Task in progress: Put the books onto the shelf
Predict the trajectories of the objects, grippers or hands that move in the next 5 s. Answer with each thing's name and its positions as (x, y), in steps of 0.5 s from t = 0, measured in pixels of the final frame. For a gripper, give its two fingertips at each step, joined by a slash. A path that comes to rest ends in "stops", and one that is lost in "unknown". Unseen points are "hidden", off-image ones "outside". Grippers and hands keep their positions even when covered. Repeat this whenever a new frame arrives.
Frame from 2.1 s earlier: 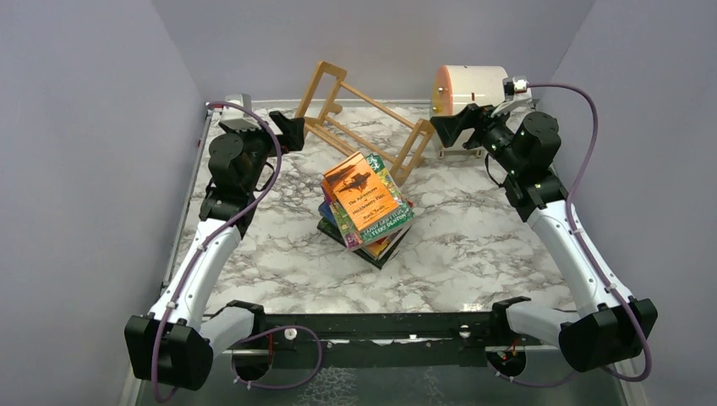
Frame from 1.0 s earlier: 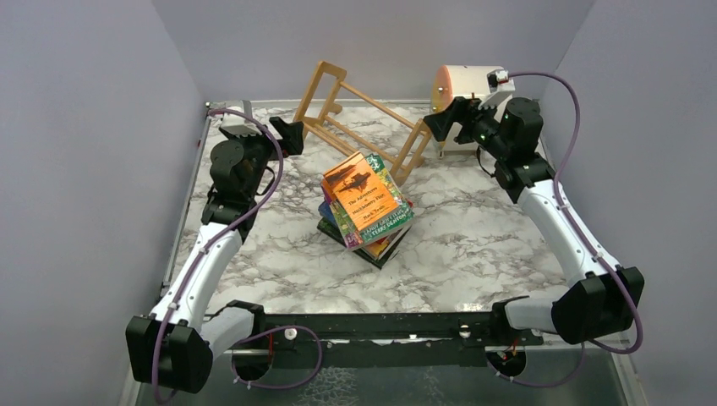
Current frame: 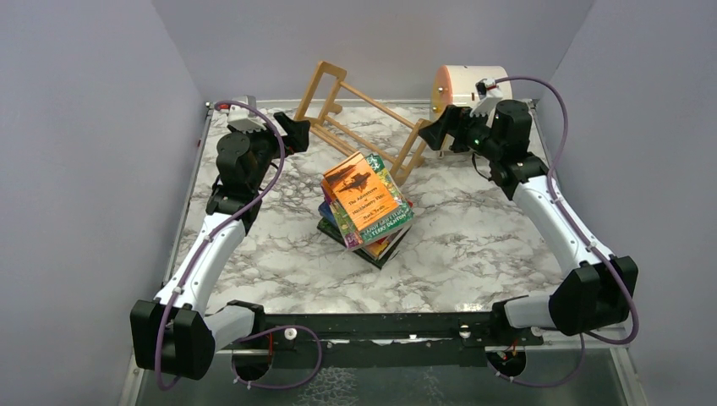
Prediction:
robot's right gripper: (420, 131)/(447, 130) (418, 132)/(444, 130) (417, 132)/(443, 131) (416, 134)/(442, 133) (413, 137)/(439, 136) (420, 137)/(450, 137) (414, 137)/(443, 137) (399, 147)/(423, 149) (398, 146)/(412, 148) (396, 141)/(404, 142) (390, 136)/(398, 137)

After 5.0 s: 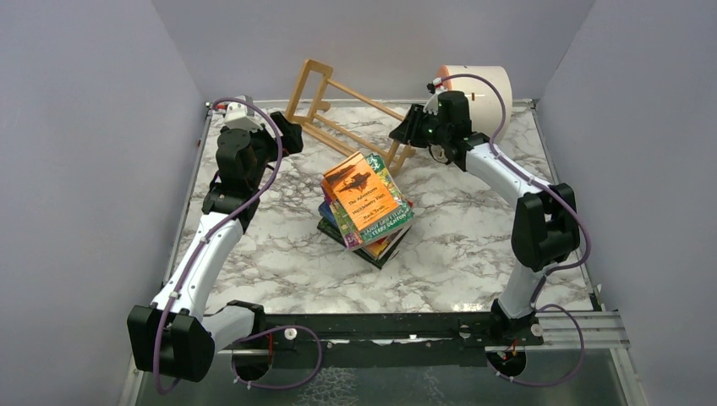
wooden book rack: (350, 122) (344, 121) (341, 120) (338, 120) stops
robot's right gripper: (390, 136)/(398, 137) (385, 132)/(393, 133) (383, 130)/(390, 131) (380, 129)/(386, 129) (378, 128)/(385, 128) (376, 126)/(383, 127) (374, 126)/(380, 127) (370, 130)/(383, 132) (370, 140)/(389, 144) (375, 135)/(395, 137) (376, 138)/(397, 139)

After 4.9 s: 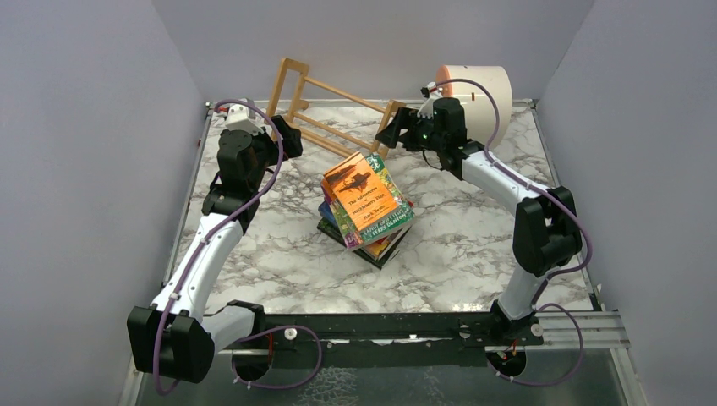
robot's left gripper: (264, 138)/(299, 130) (265, 139)/(299, 131) (275, 168)/(306, 160) (284, 199)/(314, 190) (292, 212)/(321, 204) (292, 236)/(323, 229) (290, 244)/(322, 239) (288, 238)/(321, 234) (289, 235)/(322, 230) stops
robot's right gripper: (376, 137)/(397, 139) (376, 134)/(396, 135) (395, 152)/(418, 153) (404, 185)/(429, 187) (405, 196)/(429, 198) (407, 197)/(431, 198) (408, 197)/(432, 199) (410, 196)/(435, 197) (412, 198)/(436, 199) stops

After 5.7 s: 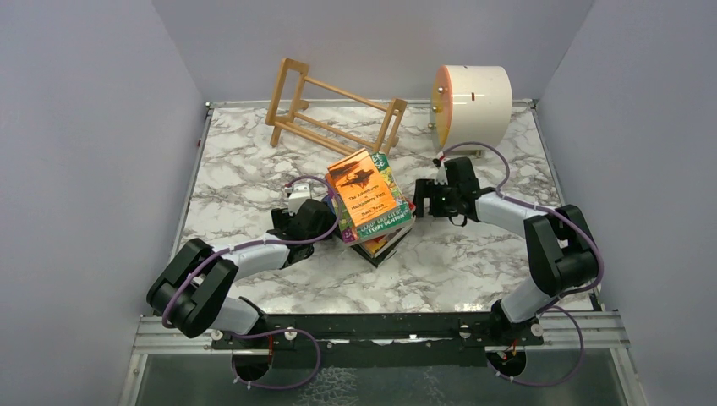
robot's right gripper: (409, 213)/(431, 212) (403, 218)/(426, 216) (398, 225)/(420, 222) (400, 223)/(424, 222) (421, 207)/(430, 208) (413, 214)/(414, 214) (407, 221)/(408, 221) (406, 222)/(407, 222) (407, 223)/(408, 223) (406, 224)/(407, 224) (398, 242)/(399, 242)

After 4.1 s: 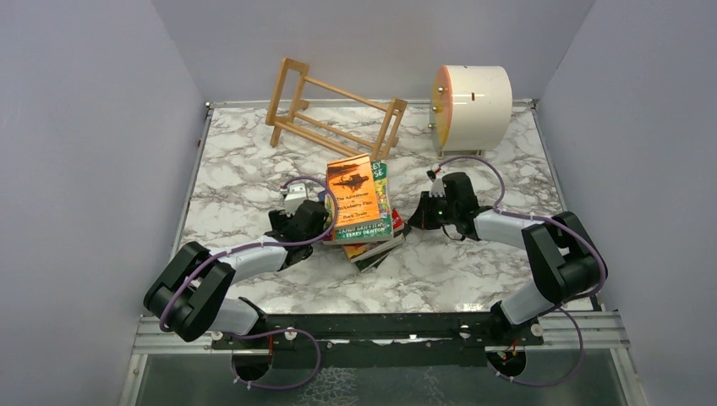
stack of books: (363, 211) (359, 215) (358, 217) (358, 218) (360, 217) (363, 216) (369, 215) (376, 213) (388, 210) (400, 207) (408, 205)
robot's left gripper: (290, 230)/(322, 224) (289, 230)/(321, 224) (286, 231)/(318, 226) (287, 229)/(320, 224) (291, 226)/(324, 222) (294, 224)/(326, 220) (299, 220)/(332, 217) (308, 215)/(340, 213) (323, 208)/(354, 208) (335, 201)/(366, 202) (338, 200)/(369, 201)
robot's right gripper: (407, 223)/(409, 223) (403, 229)/(404, 229) (396, 244)/(397, 244) (391, 252)/(391, 252) (391, 252)/(392, 252) (392, 252)/(393, 252) (395, 252)/(396, 252) (403, 249)/(404, 249) (415, 241)/(416, 241) (425, 237)/(426, 237) (428, 236)/(429, 236)

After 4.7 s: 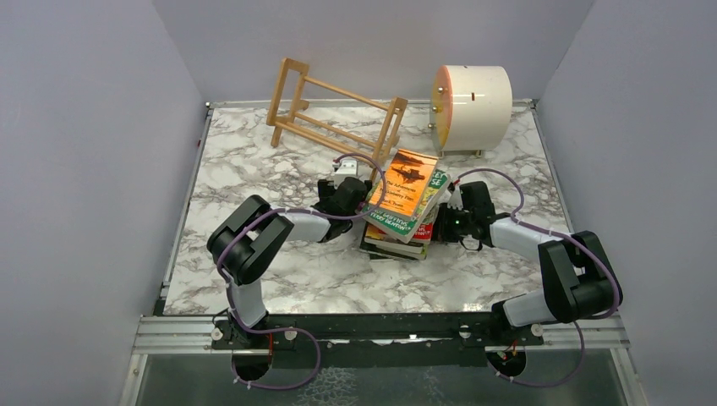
robot's left gripper: (336, 200)/(367, 201) (342, 199)/(373, 200) (348, 197)/(379, 199) (341, 208)/(373, 210) (310, 214)/(342, 212) (307, 177)/(339, 169) (322, 164)/(345, 153) (332, 154)/(348, 143) (338, 150)/(347, 143) (340, 150)/(345, 146) (339, 154)/(342, 150)
robot's right gripper: (426, 236)/(427, 237) (431, 236)/(432, 236) (437, 236)/(438, 236) (442, 230)/(444, 230) (455, 219)/(456, 220) (456, 191)/(477, 198) (470, 186)/(491, 195) stops

